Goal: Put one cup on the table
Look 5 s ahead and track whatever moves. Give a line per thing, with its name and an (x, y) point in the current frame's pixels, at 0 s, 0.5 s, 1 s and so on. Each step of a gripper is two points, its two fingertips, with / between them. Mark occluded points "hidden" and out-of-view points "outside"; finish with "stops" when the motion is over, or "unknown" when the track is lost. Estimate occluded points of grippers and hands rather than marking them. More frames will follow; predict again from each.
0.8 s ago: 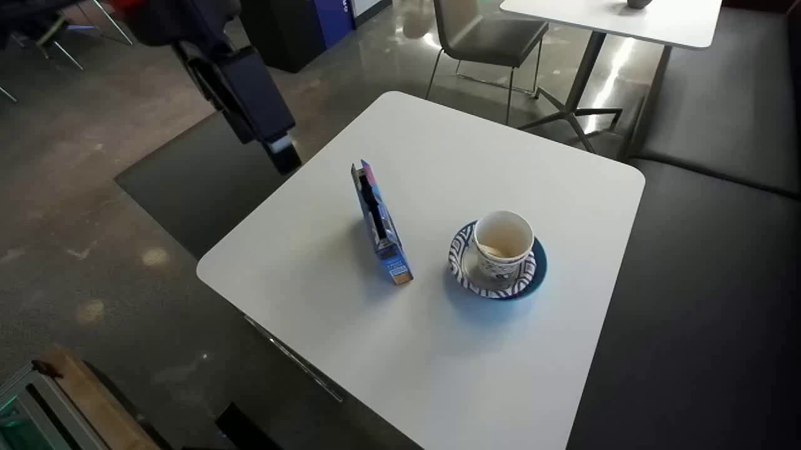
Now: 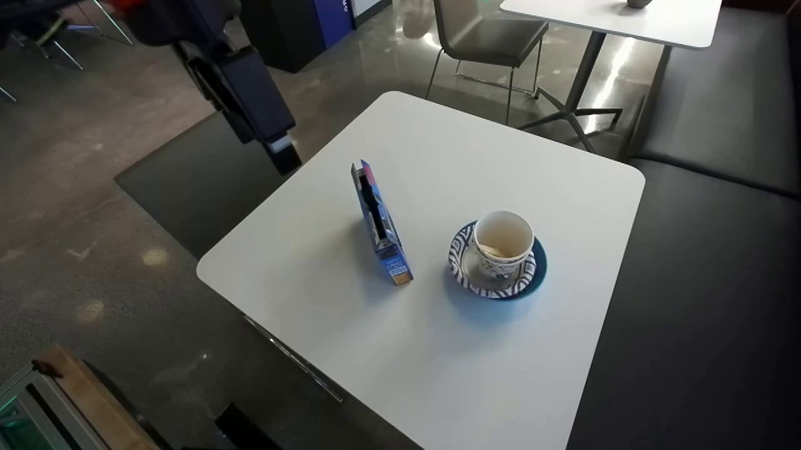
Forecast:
white patterned paper cup: (503, 244) (503, 244) (503, 244) (503, 244) (503, 244) (503, 244) (503, 244) (503, 244) (507, 244) (511, 245) (518, 231)
gripper: (292, 169)/(256, 142) (300, 163)/(264, 135) (380, 137)/(344, 107) (470, 164)/(432, 131) (491, 180)/(455, 146) (496, 187)/(459, 154) (509, 206)/(474, 172) (505, 218)/(484, 196) (507, 224)/(494, 210) (503, 221)/(502, 219) (511, 208)/(509, 206)

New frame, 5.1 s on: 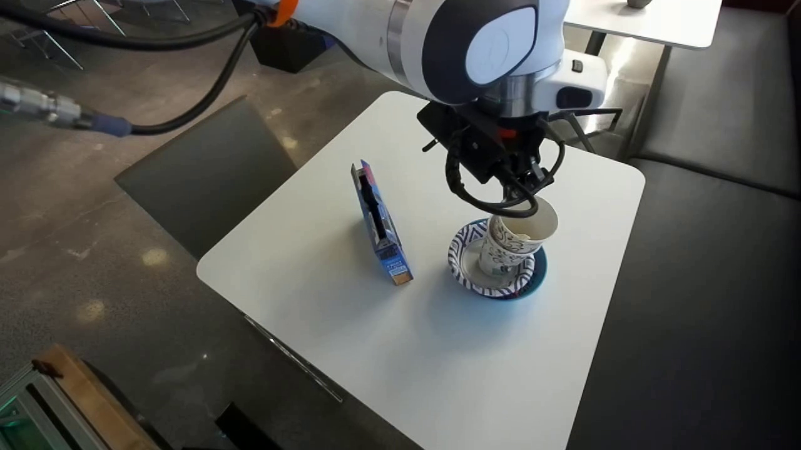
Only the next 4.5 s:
white patterned paper cup: (519, 229) (529, 213) (529, 205) (514, 186) (465, 162) (416, 141) (411, 139) (375, 132) (368, 138) (364, 146)
gripper: (512, 205)/(511, 204) (518, 189)/(516, 188) (519, 179)/(517, 177) (504, 164)/(502, 162) (444, 126)/(442, 126) (399, 125)/(397, 125) (394, 124)/(392, 124) (357, 121)/(355, 121) (349, 130)/(348, 130) (348, 141)/(346, 142)

